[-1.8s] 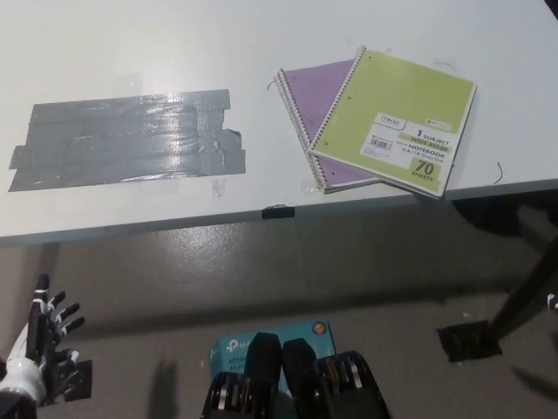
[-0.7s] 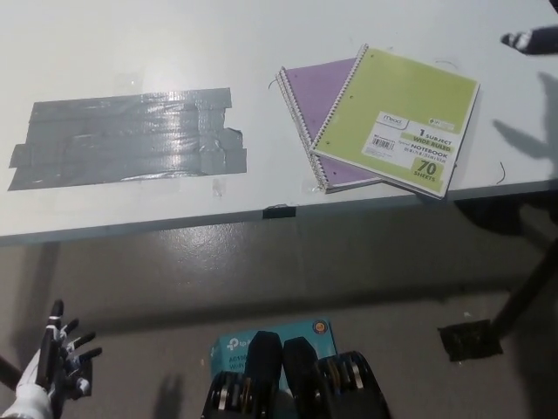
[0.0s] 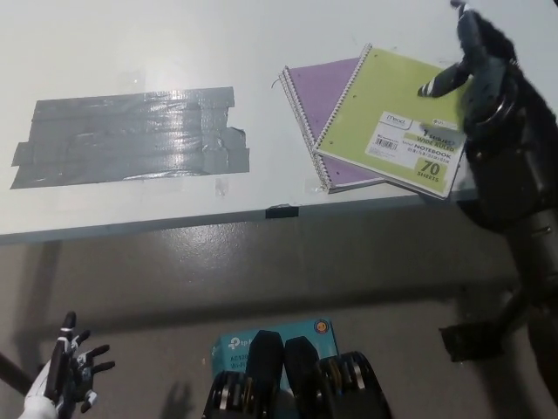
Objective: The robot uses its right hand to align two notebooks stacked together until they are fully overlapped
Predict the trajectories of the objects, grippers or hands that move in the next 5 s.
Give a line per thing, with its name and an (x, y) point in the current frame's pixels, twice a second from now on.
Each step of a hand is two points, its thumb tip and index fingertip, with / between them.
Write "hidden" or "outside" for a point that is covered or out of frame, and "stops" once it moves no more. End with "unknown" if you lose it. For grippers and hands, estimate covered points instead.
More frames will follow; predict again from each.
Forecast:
green spiral notebook: (400, 118) (400, 118) (401, 114) (396, 111) (395, 112) (393, 115) (387, 120) (383, 124) (382, 124) (375, 121) (368, 118)
left robot hand: (71, 313)/(89, 333) (81, 319)/(98, 338) (86, 327)/(102, 345) (101, 326)/(116, 342) (109, 326)/(125, 340) (112, 325)/(128, 339) (112, 324)/(129, 337) (112, 323)/(129, 336) (113, 322)/(130, 335) stops
right robot hand: (419, 93)/(453, 2) (386, 137)/(409, 52) (366, 160)/(391, 87) (357, 155)/(384, 106) (358, 157)/(375, 122) (368, 164)/(370, 135) (375, 172)/(368, 145) (386, 180)/(371, 152) (396, 180)/(376, 152) (399, 177)/(374, 149) (397, 176)/(370, 145)

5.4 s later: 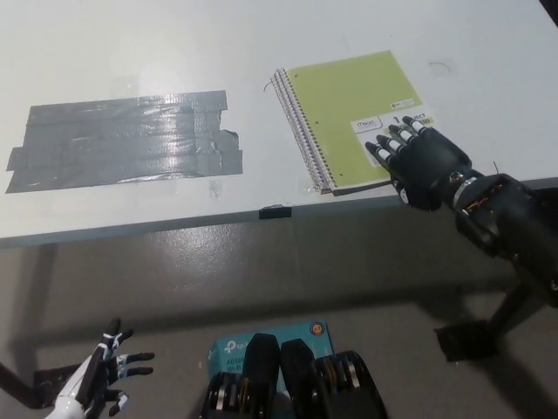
green spiral notebook: (365, 117) (362, 115) (365, 116) (371, 119) (376, 124) stops
left robot hand: (117, 319)/(133, 332) (118, 319)/(134, 331) (120, 323)/(135, 335) (122, 335)/(136, 347) (123, 359)/(137, 372) (124, 379)/(137, 393) (126, 382)/(140, 395) (127, 374)/(142, 386) (129, 368)/(143, 381) (127, 360)/(140, 374) (122, 358)/(135, 373)
right robot hand: (393, 175)/(367, 144) (389, 173)/(364, 142) (392, 173)/(367, 142) (391, 177)/(367, 138) (386, 164)/(364, 100) (417, 94)/(401, 18) (509, 82)/(527, 61) outside outside outside outside

